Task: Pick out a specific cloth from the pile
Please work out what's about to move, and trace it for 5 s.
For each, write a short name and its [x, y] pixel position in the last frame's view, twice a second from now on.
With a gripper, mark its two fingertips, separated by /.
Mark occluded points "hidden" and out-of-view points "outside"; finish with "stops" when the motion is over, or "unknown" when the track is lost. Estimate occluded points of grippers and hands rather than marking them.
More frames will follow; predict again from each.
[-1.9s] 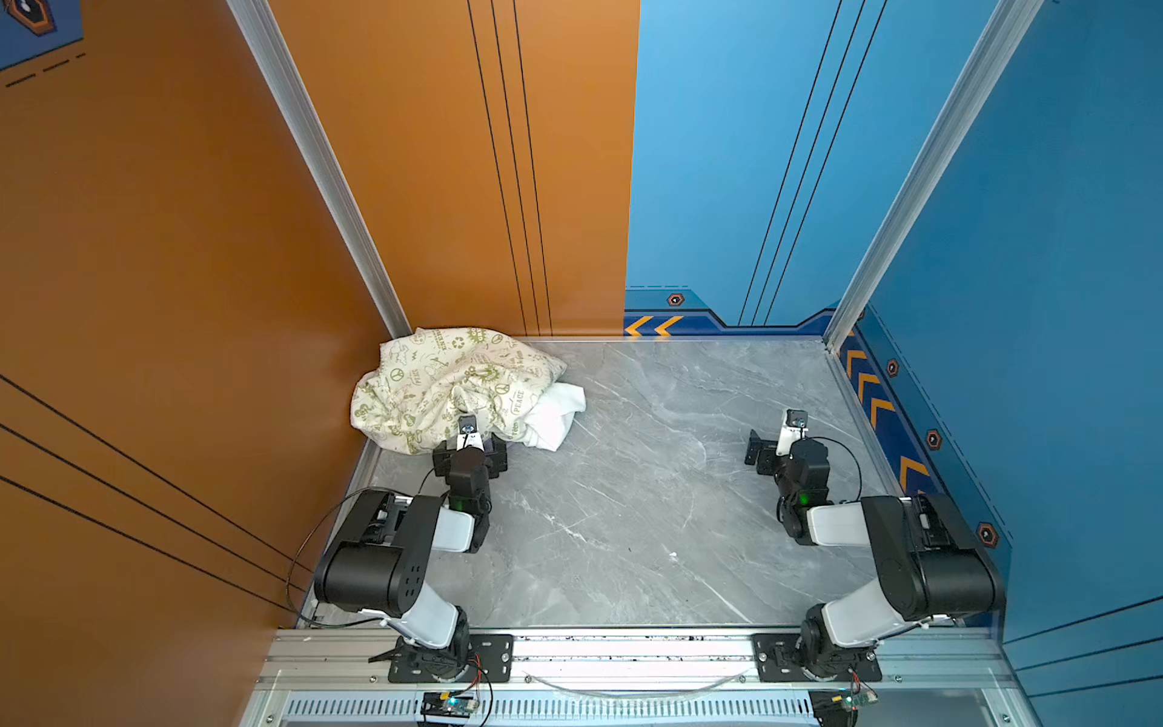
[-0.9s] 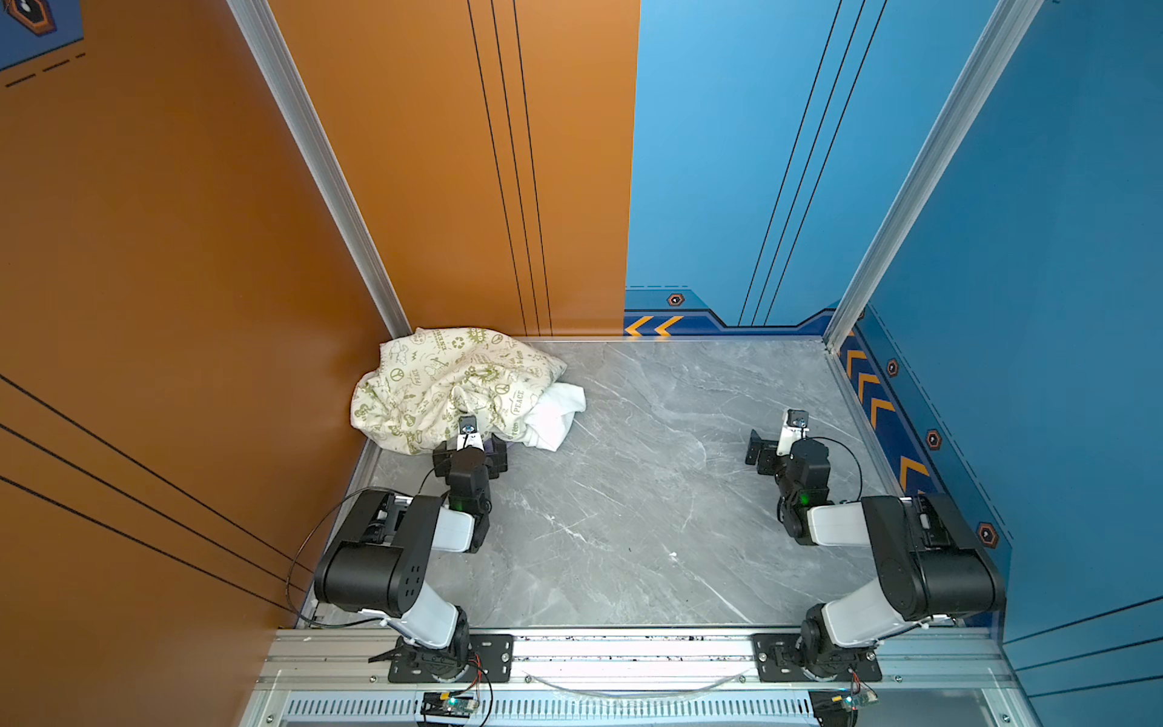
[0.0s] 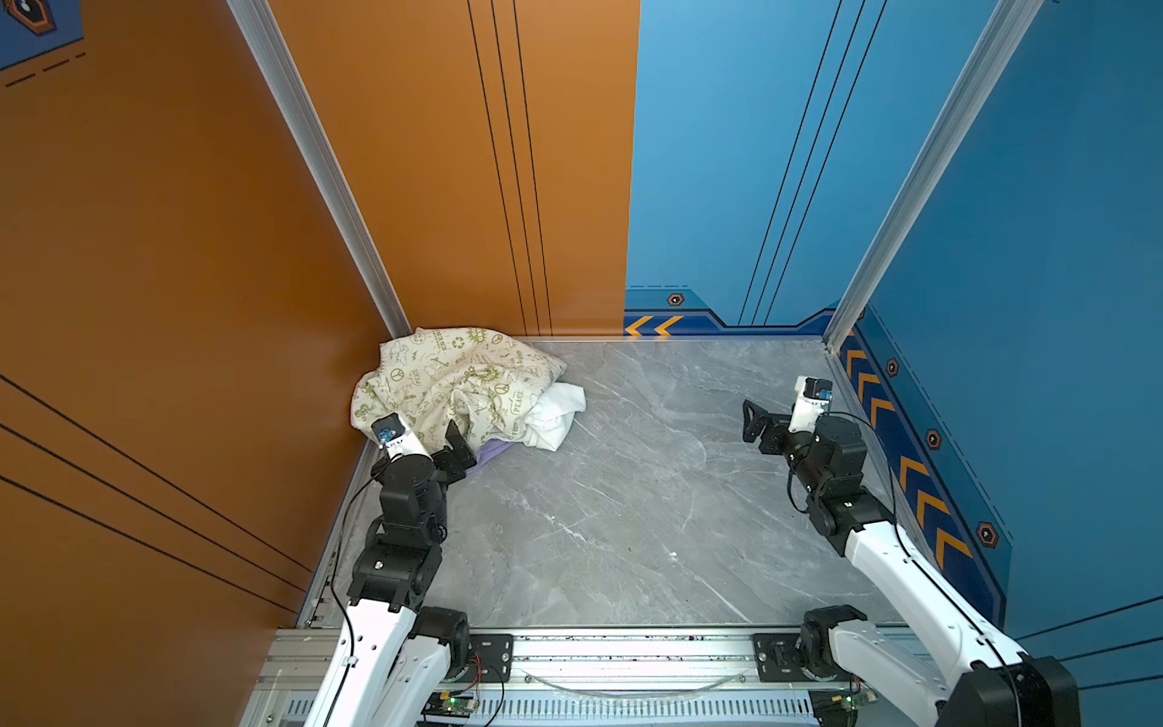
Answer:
purple shirt: [478, 442] [478, 442] [478, 442] [478, 442] [478, 442] [480, 440] [480, 437] [470, 435] [461, 433] [435, 421] [446, 400]
white cloth: [541, 413] [541, 413] [541, 413] [541, 413] [541, 413] [541, 413] [539, 413] [525, 414] [513, 414] [505, 428] [503, 431]
robot's left gripper: [403, 445]/[454, 424] [433, 493]/[453, 470] [447, 483]/[455, 464] [450, 468]/[456, 451] [454, 471]/[460, 454] [461, 463]/[465, 451] [462, 445]/[462, 444] [447, 407]/[447, 406] [430, 371]/[430, 370] [408, 335]/[409, 334] [419, 294]/[420, 293]
robot's right gripper: [745, 403]/[792, 407] [699, 433]/[741, 422] [691, 438]/[732, 424] stops

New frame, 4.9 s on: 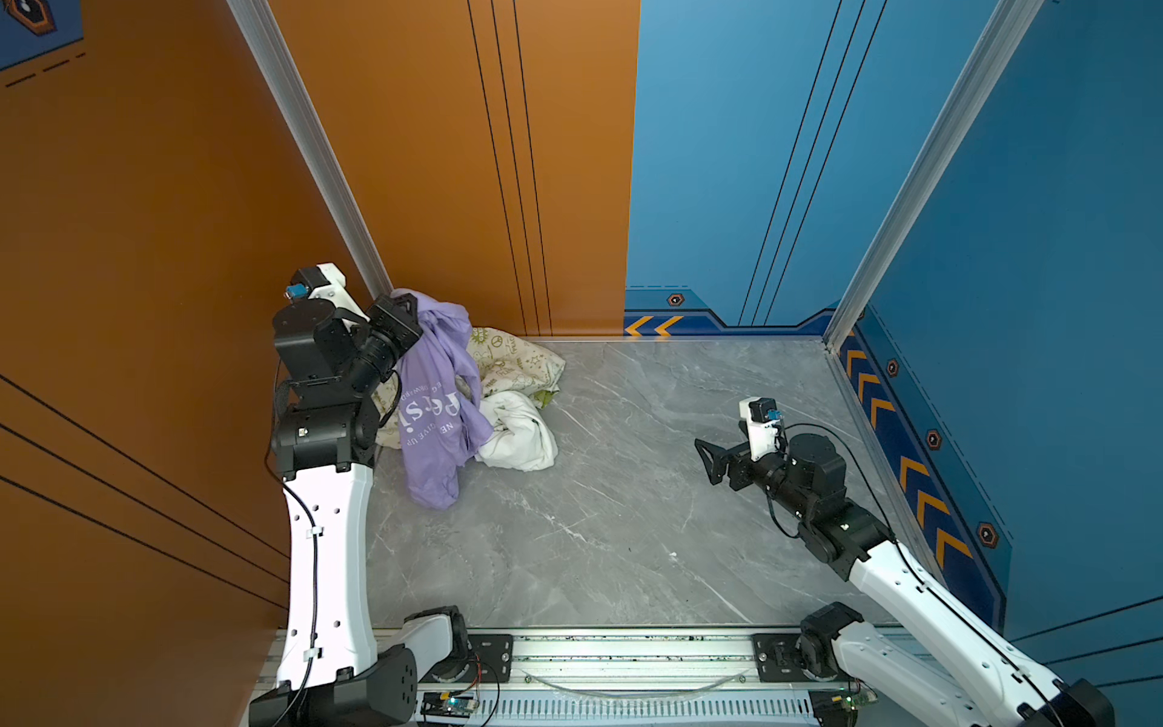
purple shirt: [438, 398] [496, 415] [541, 443] [552, 460] [552, 460] [552, 460] [552, 460] [553, 459] [557, 454] [566, 445] [592, 449]
robot's left gripper: [412, 299]/[413, 298] [506, 304]/[508, 304] [609, 389]/[618, 391] [525, 397]/[572, 403] [460, 467]/[497, 449] [457, 512]/[478, 489] [468, 514]/[479, 497] [477, 505]/[478, 504] [466, 451]/[467, 450] [501, 387]/[502, 386] [618, 365]/[620, 365]

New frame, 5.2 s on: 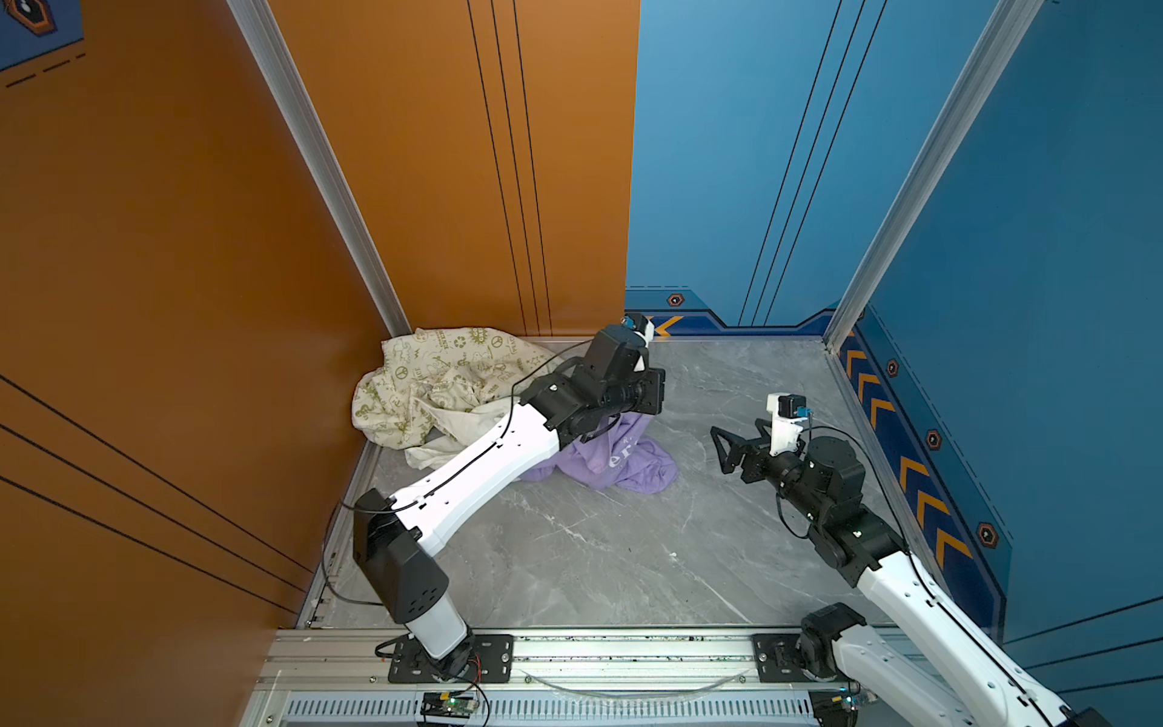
purple shirt: [603, 453] [618, 465] [613, 461] [608, 460] [603, 460] [629, 427] [741, 342] [763, 367] [765, 387] [765, 403] [769, 411]
robot's left gripper: [659, 381]/[661, 382] [646, 401]/[686, 411] [544, 402]/[594, 416] [490, 435]/[542, 453] [470, 457]/[524, 471] [458, 476]/[512, 486] stops
robot's right gripper: [713, 429]/[755, 422] [724, 429]/[769, 425] [682, 443]/[722, 435] [661, 461]/[687, 455] [669, 468]/[671, 467] [705, 375]/[707, 375] [790, 224]/[792, 224] [747, 287]/[749, 288] [741, 327]/[742, 327] [753, 436]/[755, 436] [768, 475]/[778, 479]

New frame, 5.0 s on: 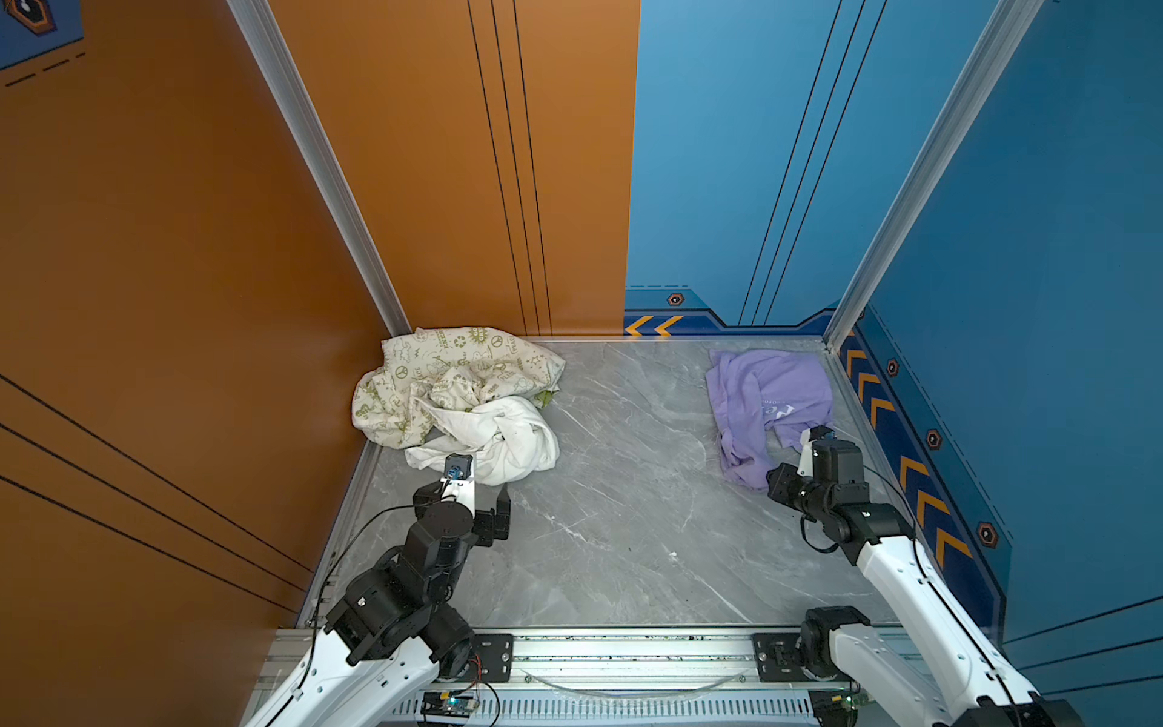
robot's left gripper: [450, 480]/[506, 487] [449, 480]/[505, 487] [448, 480]/[504, 486] [447, 480]/[503, 486] [446, 479]/[502, 485] [439, 450]/[493, 444] [416, 449]/[463, 431] [421, 455]/[467, 440] [439, 444]/[483, 436] stops
robot's right gripper: [768, 474]/[778, 479] [756, 432]/[789, 448] [714, 446]/[752, 462] [722, 472]/[759, 492] [727, 463]/[763, 485] [747, 425]/[786, 443] [754, 438]/[798, 450] [745, 442]/[789, 443] [746, 438]/[789, 439] stops

